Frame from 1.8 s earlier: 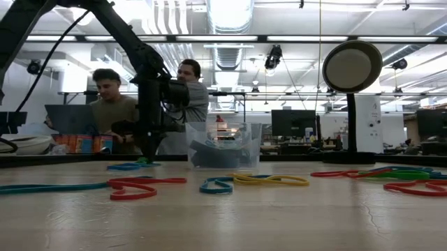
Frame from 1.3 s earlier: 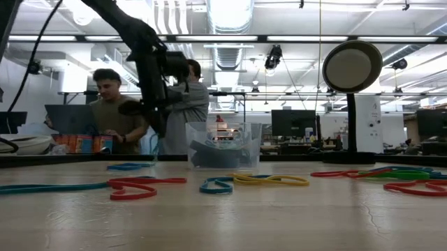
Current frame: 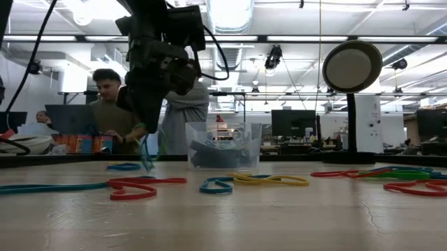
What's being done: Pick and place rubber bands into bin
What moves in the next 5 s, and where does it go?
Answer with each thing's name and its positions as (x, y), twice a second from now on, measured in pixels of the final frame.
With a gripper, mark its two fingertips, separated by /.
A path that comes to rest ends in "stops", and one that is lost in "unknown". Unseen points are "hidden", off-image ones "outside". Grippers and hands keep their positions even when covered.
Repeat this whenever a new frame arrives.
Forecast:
green rubber band: (148, 144) (141, 153) (134, 161) (133, 167) (133, 170) (133, 170) (133, 170) (136, 159) (172, 121) (223, 105) (235, 145)
blue rubber band: (147, 153) (145, 161) (142, 168) stops
robot's left gripper: (152, 132)/(152, 132) (146, 142)/(146, 142) (135, 163)/(136, 163) (134, 163)/(136, 161) (131, 163)/(131, 161) (126, 170)/(127, 168) (126, 170)/(126, 170) (126, 159)/(126, 159) (172, 98)/(172, 98) (229, 83)/(229, 83) (225, 109)/(228, 108)

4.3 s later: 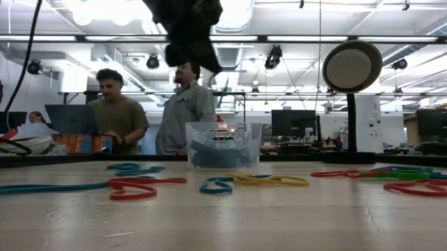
green rubber band: (218, 89) (230, 129) (236, 146) (237, 148) stops
blue rubber band: (401, 169) (401, 169) (401, 169) (401, 169) (401, 169) (401, 169) (401, 169) (401, 169) (401, 167) (385, 106) (322, 44)
robot's left gripper: (220, 73)/(220, 73) (226, 109)/(227, 108) (222, 94)/(226, 88) (207, 26)/(207, 18) (195, 3)/outside (196, 7)/(198, 1) (196, 7)/(198, 1) (196, 7)/(197, 1) (196, 7)/(197, 1) (195, 9)/(197, 3) (192, 18)/(194, 13)
robot's right gripper: outside outside outside (405, 95)/(395, 95) (407, 148)/(397, 146) (414, 165)/(399, 160) (408, 168)/(399, 166) (413, 171)/(405, 168) (411, 171)/(411, 171) (388, 105)/(387, 105) outside

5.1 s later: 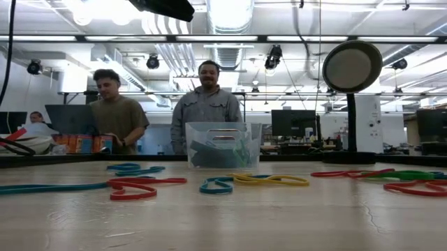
blue rubber band: (305, 36) (240, 89) (233, 112) (229, 133) (226, 148) stops
blue rubber band: (124, 167) (124, 167) (124, 167) (124, 167) (124, 167) (124, 167) (124, 167) (124, 167) (124, 167) (124, 167) (145, 138)
robot's left gripper: (192, 18)/(194, 12) (191, 20)/(192, 15) (190, 23)/(191, 19) (190, 23)/(191, 19) (176, 39)/(178, 39) (147, 92)/(148, 91) (127, 129)/(125, 132) (118, 150)/(114, 153) (112, 167)/(109, 170) (104, 178)/(104, 179) (149, 128)/(149, 128)
robot's right gripper: outside (239, 56)/(239, 56) (230, 83)/(230, 83) (227, 91)/(226, 91) (238, 80)/(234, 80) (303, 51)/(288, 56) (381, 71)/(356, 78) (414, 93)/(385, 99) (411, 101)/(386, 106) (407, 101)/(387, 104) (404, 101)/(389, 104)

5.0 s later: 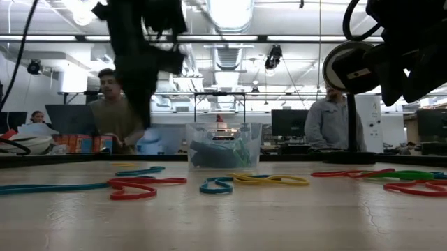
blue rubber band: (145, 138) (197, 108) (210, 130) (213, 130) (219, 128) (219, 134) (218, 139) (217, 144) stops
green rubber band: (398, 175) (398, 175) (398, 175) (398, 175) (398, 175) (398, 175) (398, 175) (398, 175) (398, 175) (398, 175) (389, 165)
robot's left gripper: (149, 128)/(149, 128) (212, 93)/(212, 93) (216, 121)/(216, 121) (225, 116)/(225, 116) (229, 115)/(229, 115) (219, 119)/(219, 119) (218, 116)/(221, 117) (214, 93)/(215, 93) (208, 75)/(208, 75) (206, 72)/(206, 73) (204, 75)/(204, 76)
robot's right gripper: (404, 101)/(389, 104) (402, 98)/(388, 101) (404, 102)/(390, 105) (403, 102)/(390, 105) (403, 102)/(390, 105) (402, 103)/(388, 105) (392, 105)/(380, 107) (400, 138)/(390, 139) (399, 166)/(389, 165) (391, 171)/(383, 170) (388, 171)/(388, 171)

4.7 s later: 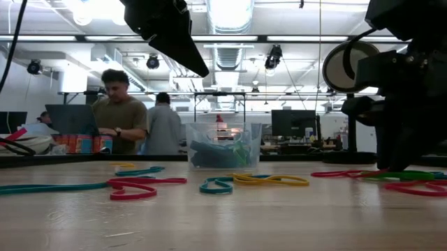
red rubber band: (351, 173) (345, 163) (355, 160) (371, 159) (372, 157) (364, 146) (262, 38) (244, 52) (226, 74) (212, 119) (225, 130)
green rubber band: (398, 175) (384, 158) (386, 151) (389, 148) (358, 162) (357, 172) (353, 174) stops
robot's left gripper: (206, 72)/(206, 73) (201, 80)/(201, 82) (200, 82)/(200, 84) (204, 79)/(204, 81) (204, 79)/(204, 81) (206, 78)/(206, 79) (205, 78)/(206, 79) (205, 77)/(205, 79) (204, 78)/(204, 80) (198, 83)/(197, 85) (199, 79)/(198, 82)
robot's right gripper: (391, 171)/(383, 170) (386, 166)/(386, 166) (364, 83)/(364, 83) (375, 133)/(375, 133) (366, 125)/(366, 125) (340, 103)/(340, 103) (281, 0)/(281, 0) (256, 2)/(256, 2) (229, 49)/(229, 49) (217, 98)/(217, 98) (230, 114)/(230, 114)

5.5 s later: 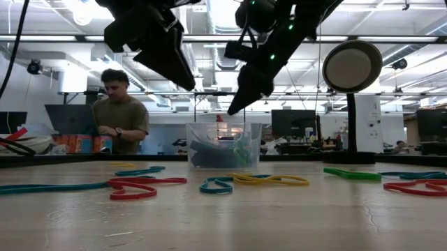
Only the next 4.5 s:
robot's left gripper: (193, 84)/(192, 87) (172, 100)/(171, 102) (184, 95)/(183, 96) (196, 89)/(195, 90) (195, 90)/(194, 91) (196, 90)/(194, 91) (188, 96)/(186, 94) (164, 151)/(160, 149) (156, 180)/(153, 181) (144, 194)/(144, 195)
robot's right gripper: (230, 112)/(231, 110) (275, 55)/(269, 56) (354, 73)/(347, 77) (358, 127)/(351, 128) (366, 166)/(359, 164) (369, 169)/(363, 168) (371, 172)/(365, 171) (376, 172)/(370, 172) (382, 173)/(375, 172) (381, 172)/(375, 171)

